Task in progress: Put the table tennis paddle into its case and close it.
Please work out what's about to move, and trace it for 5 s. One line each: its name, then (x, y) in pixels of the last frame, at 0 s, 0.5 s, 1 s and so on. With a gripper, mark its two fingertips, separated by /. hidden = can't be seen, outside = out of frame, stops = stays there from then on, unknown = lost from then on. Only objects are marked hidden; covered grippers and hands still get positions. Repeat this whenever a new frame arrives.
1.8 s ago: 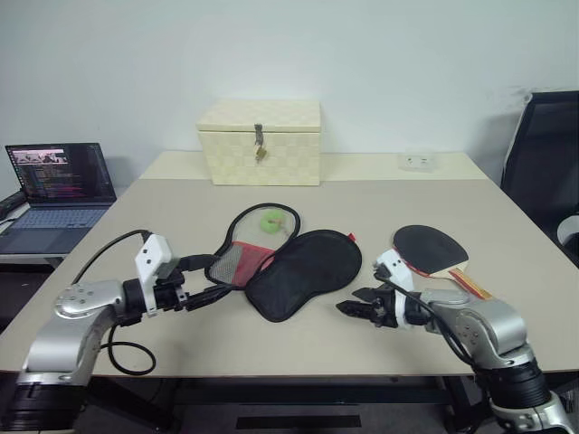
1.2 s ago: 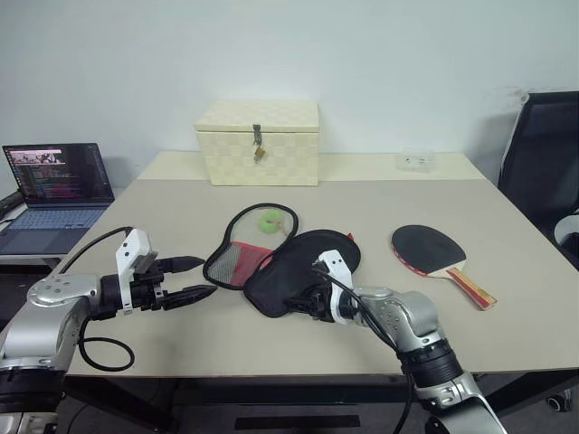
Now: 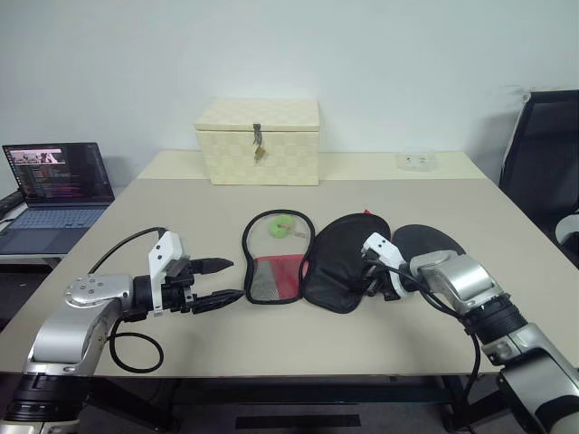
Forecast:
table tennis paddle: (436, 259) (438, 259) (442, 259) (434, 256) (427, 253) (417, 245) (361, 229) (355, 233) (350, 237) (350, 240) (346, 241)
left gripper: (234, 263)/(245, 292) (238, 264)/(250, 293) (246, 264)/(257, 294) (267, 249)/(273, 279) (263, 251)/(271, 282) (257, 258)/(266, 288) (255, 258)/(265, 288) stops
right gripper: (353, 283)/(349, 288) (369, 270)/(365, 274) (407, 239)/(401, 248) (476, 262)/(457, 285) (455, 257)/(437, 278) (430, 261)/(424, 268) (370, 250)/(362, 254) (361, 253)/(353, 257) (356, 256)/(346, 259) (355, 258)/(345, 265) (354, 257)/(341, 263)

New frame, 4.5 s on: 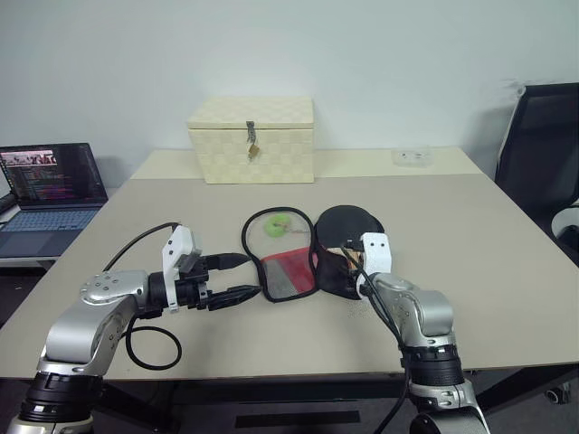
black and red paddle case: (313, 253) (308, 255) (309, 255) (308, 255) (311, 254) (315, 254) (334, 246) (346, 251) (346, 251) (339, 252) (317, 266)
table tennis paddle: (350, 240) (346, 241) (347, 244) (344, 245) (347, 245) (351, 245) (352, 245) (346, 245) (346, 245) (339, 246) (319, 259)
left gripper: (252, 259)/(261, 288) (252, 259)/(261, 288) (252, 259)/(261, 288) (244, 258)/(259, 286) (229, 260)/(233, 264) (257, 258)/(259, 261) (309, 230)/(311, 233) (315, 227)/(318, 231) (275, 241)/(277, 245) (273, 242)/(275, 245) (278, 266)/(280, 269)
right gripper: (355, 258)/(345, 265) (354, 257)/(341, 263) (355, 259)/(341, 265) (345, 257)/(327, 274) (363, 252)/(344, 273) (367, 252)/(349, 273) (384, 246)/(360, 265) (394, 246)/(371, 261) (381, 235)/(356, 262) (364, 244)/(346, 266) (331, 274)/(326, 282)

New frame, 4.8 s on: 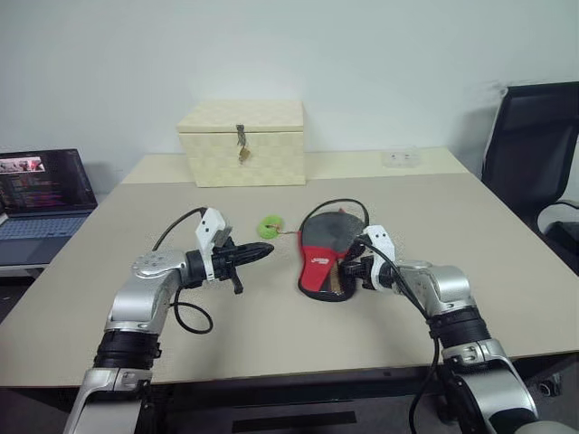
black and red paddle case: (331, 252) (295, 286) (302, 299) (303, 305) (301, 306) (302, 306) (307, 305) (307, 305) (306, 306) (308, 305) (311, 305)
table tennis paddle: (332, 247) (299, 278) (304, 287) (306, 292) (304, 293) (306, 293) (310, 293) stops
green zipper pull ring: (270, 227) (264, 237) (262, 247) (261, 249) (259, 250) (262, 250) (268, 248) (268, 247) (268, 248) (278, 239) (310, 226)
left gripper: (272, 245)/(274, 248) (288, 298)/(289, 301) (286, 298)/(288, 301) (284, 298)/(286, 301) (270, 291)/(273, 295) (242, 277)/(250, 286) (244, 237)/(264, 248) (250, 235)/(271, 245) (260, 246)/(269, 251) (274, 236)/(277, 239) (305, 225)/(308, 228)
right gripper: (346, 259)/(339, 268) (309, 297)/(306, 303) (318, 309)/(314, 314) (318, 316)/(314, 320) (339, 286)/(320, 308) (299, 268)/(278, 290) (303, 269)/(282, 292) (306, 269)/(285, 291) (308, 269)/(289, 290) (312, 273)/(294, 294) (315, 282)/(298, 304)

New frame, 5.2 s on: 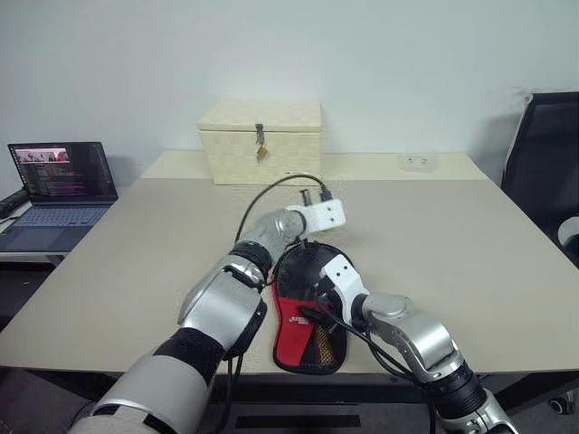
table tennis paddle: (314, 292) (316, 293) (314, 293) (313, 293) (312, 293) (316, 293) (312, 294) (320, 295) stops
green zipper pull ring: (327, 222) hidden hidden hidden (355, 254) (357, 254) (352, 253) (378, 265) (386, 324) (379, 381) (362, 409)
left gripper: (321, 222)/(324, 225) (353, 259)/(356, 261) (337, 256)/(345, 265) (320, 254)/(334, 269) (305, 249)/(322, 270) (307, 269)/(319, 292) (309, 272)/(322, 295) (317, 273)/(329, 296) (324, 272)/(336, 295) (335, 269)/(347, 293) (337, 267)/(350, 290)
right gripper: (316, 286)/(299, 308) (317, 288)/(299, 310) (333, 282)/(314, 305) (349, 276)/(328, 299) (368, 261)/(346, 287) (368, 250)/(357, 266) (355, 256)/(350, 263) (384, 269)/(380, 275) (388, 329)/(384, 335) (377, 385)/(374, 393) (366, 410)/(362, 418)

